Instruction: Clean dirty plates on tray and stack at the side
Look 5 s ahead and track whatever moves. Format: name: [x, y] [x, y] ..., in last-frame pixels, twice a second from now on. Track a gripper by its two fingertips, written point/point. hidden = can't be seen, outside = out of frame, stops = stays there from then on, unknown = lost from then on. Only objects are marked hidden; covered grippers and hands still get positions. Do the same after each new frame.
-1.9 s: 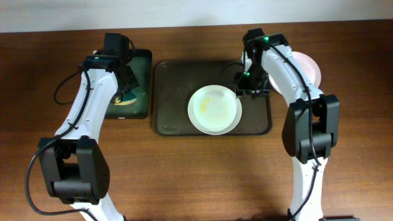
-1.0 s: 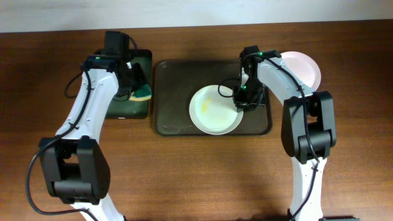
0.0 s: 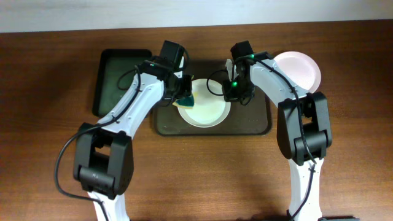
white plate: [204, 103] [203, 104] [201, 104] [199, 105] [201, 106] [201, 107] [200, 107] [206, 84] [208, 62] [203, 65] [238, 70]
green and yellow sponge: [185, 95] [195, 100] [190, 100] [186, 96] [194, 97] [186, 95] [151, 74] [137, 84] [130, 89] stops
robot's left gripper: [185, 92]/[185, 92] [196, 96]/[196, 96] [194, 100]/[194, 100] [172, 93]/[172, 93] [195, 95]/[195, 95] [196, 103]/[196, 103] [155, 86]/[155, 86] [127, 80]/[127, 80] [126, 88]/[126, 88] stops
robot's right gripper: [228, 100]/[228, 100] [226, 99]/[226, 99] [226, 99]/[226, 99] [221, 101]/[221, 101] [225, 101]/[225, 101] [225, 101]/[226, 101] [225, 102]/[225, 102] [234, 79]/[234, 79] [215, 47]/[215, 47] [217, 41]/[217, 41] [278, 54]/[278, 54]

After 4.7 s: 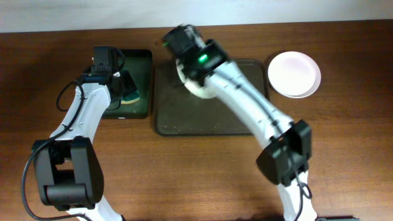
white plate: [200, 72] [263, 69] [298, 69] [293, 74] stops
robot's left gripper: [125, 88]/[125, 88] [125, 89]/[125, 89] [125, 89]/[125, 89] [123, 77]/[123, 77] [113, 86]/[137, 74] [93, 124]/[124, 109] stops
robot's right gripper: [218, 54]/[218, 54] [324, 61]/[324, 61] [316, 76]/[322, 80] [290, 62]/[302, 69] [264, 64]/[280, 66] [261, 130]/[290, 121] [263, 142]/[294, 131] [256, 148]/[285, 132] [249, 151]/[277, 135] [261, 138]/[292, 130] [276, 134]/[308, 131]

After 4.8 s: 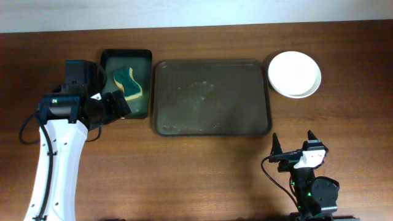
robot's left gripper: [92, 123]/[123, 108] [92, 123]/[123, 108] [90, 136]/[123, 123] [90, 152]/[123, 144] [90, 142]/[123, 136] [92, 144]/[124, 137] [92, 143]/[124, 138] [93, 143]/[126, 138] stops

